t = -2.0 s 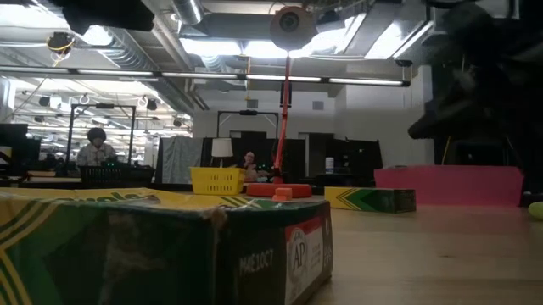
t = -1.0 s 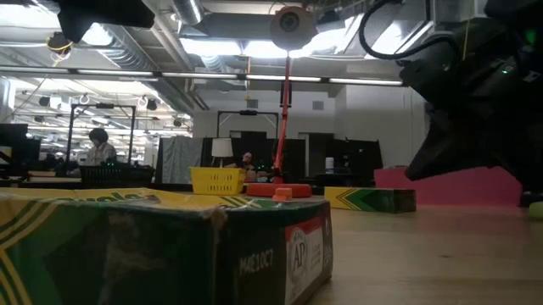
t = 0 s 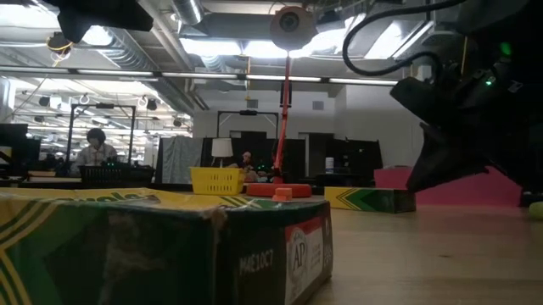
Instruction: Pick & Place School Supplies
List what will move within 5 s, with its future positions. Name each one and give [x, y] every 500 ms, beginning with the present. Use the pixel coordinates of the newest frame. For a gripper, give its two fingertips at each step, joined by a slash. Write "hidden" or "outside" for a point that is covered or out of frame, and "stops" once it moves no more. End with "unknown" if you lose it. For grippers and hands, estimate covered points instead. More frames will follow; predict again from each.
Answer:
yellow and green crayon box: [370, 199] [370, 199] [370, 199] [391, 173] [406, 171] stops
robot's left gripper: [152, 28]/[152, 26] [152, 28]/[152, 26] [152, 28]/[152, 26] [152, 28]/[152, 26] [152, 28]/[152, 26] [155, 16]/[155, 14] [190, 14]/outside [191, 16]/outside [190, 18]/[185, 6] [202, 30]/[201, 20] [204, 33]/[204, 24]
robot's right gripper: [409, 188]/[409, 188] [402, 182]/[402, 182] [404, 187]/[404, 187] [429, 199]/[429, 199] [446, 196]/[446, 196] [484, 146]/[484, 146] [494, 67]/[494, 68] [435, 24]/[433, 30] [428, 69]/[418, 75] [413, 97]/[400, 102] [412, 113]/[398, 117]

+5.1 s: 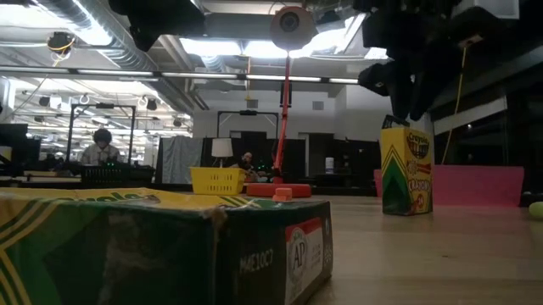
yellow and green crayon box: [406, 171] [406, 171] [406, 171] [405, 169] [396, 169] [361, 131] [372, 125] [394, 132] [410, 150] [412, 167] [408, 172]
robot's right gripper: [414, 119]/[399, 122] [402, 124]/[390, 126] [404, 123]/[398, 124] [403, 125]/[403, 125] [399, 124]/[399, 124] [372, 96]/[372, 96] [380, 88]/[380, 88] [398, 98]/[398, 98] [419, 123]/[419, 123] [417, 137]/[417, 137] [408, 133]/[412, 134]

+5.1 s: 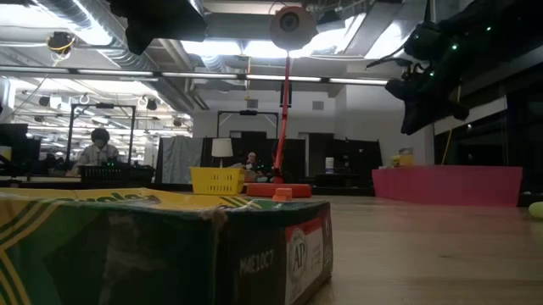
yellow and green crayon box: [153, 252] [153, 252] [153, 252] [153, 252] [153, 252] [153, 252] [207, 222] [264, 194] [268, 198] stops
robot's left gripper: [205, 39]/[207, 30] [204, 40]/[206, 30] [129, 38]/[126, 21] outside [10, 90]/outside [148, 179]/[148, 179] [236, 202]/[236, 202] [267, 191]/[267, 191] [263, 119]/[264, 119] [189, 88]/[189, 88] [158, 75]/[158, 75]
robot's right gripper: [405, 130]/[410, 132] [382, 84]/[384, 88] [413, 0]/[412, 8] outside/[407, 3] outside outside outside outside outside/[402, 1] [330, 104]/[335, 110] [321, 154]/[322, 155]

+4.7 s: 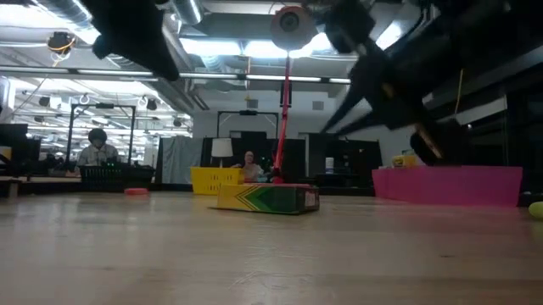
robot's left gripper: [177, 81]/[177, 81] [152, 72]/[152, 72] stops
robot's right gripper: [319, 134]/[324, 140] [319, 153]/[320, 153] [323, 169]/[323, 169] [304, 175]/[304, 175] [305, 178]/[306, 178] [310, 184]/[310, 184] [312, 187]/[312, 187] [304, 179]/[304, 179] [320, 194]/[320, 194] [309, 183]/[309, 183] [312, 186]/[312, 186]

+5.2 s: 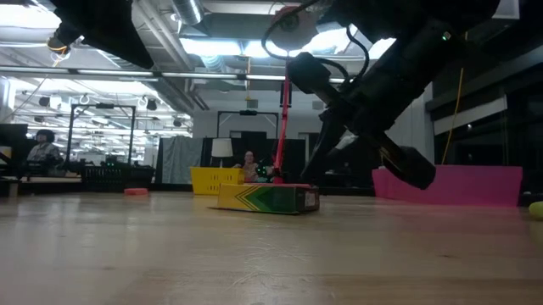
yellow and green crayon box: [268, 198] [268, 198] [305, 167] [288, 177] [270, 188] [253, 198] [253, 198] [253, 198] [255, 198] [264, 198] [285, 198]
robot's right gripper: [303, 178]/[303, 178] [310, 193]/[310, 193] [330, 212]/[330, 212] [327, 197]/[327, 197] [295, 167]/[295, 167] [295, 176]/[295, 176] [300, 189]/[300, 189] [285, 177]/[285, 177] [297, 191]/[297, 191] [303, 194]/[303, 194] [326, 196]/[326, 196]

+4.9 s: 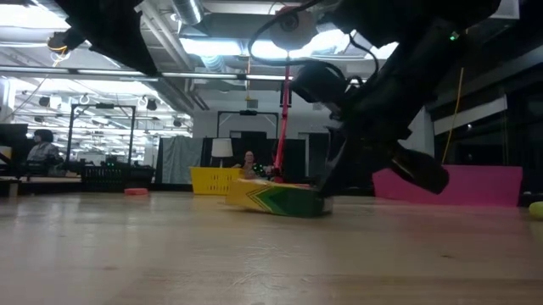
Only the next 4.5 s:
yellow and green crayon box: [279, 198] [306, 197] [359, 166] [339, 178] [320, 191] [304, 201] [304, 201] [309, 200] [321, 198] [363, 167]
robot's left gripper: [155, 75]/[155, 75] [153, 81]/[153, 81] [153, 82]/[153, 82] [180, 79]/[182, 77] [183, 107]/[185, 106] [211, 162]/[215, 160] [229, 168]/[231, 165] [227, 170]/[230, 167] [227, 169]/[231, 165] [255, 135]/[262, 119]
robot's right gripper: [318, 197]/[318, 197] [351, 200]/[351, 200] [386, 211]/[386, 211] [408, 212]/[408, 212] [378, 185]/[378, 185] [360, 168]/[360, 168] [348, 168]/[348, 168] [353, 193]/[353, 193] [370, 200]/[370, 200] [390, 208]/[390, 208]

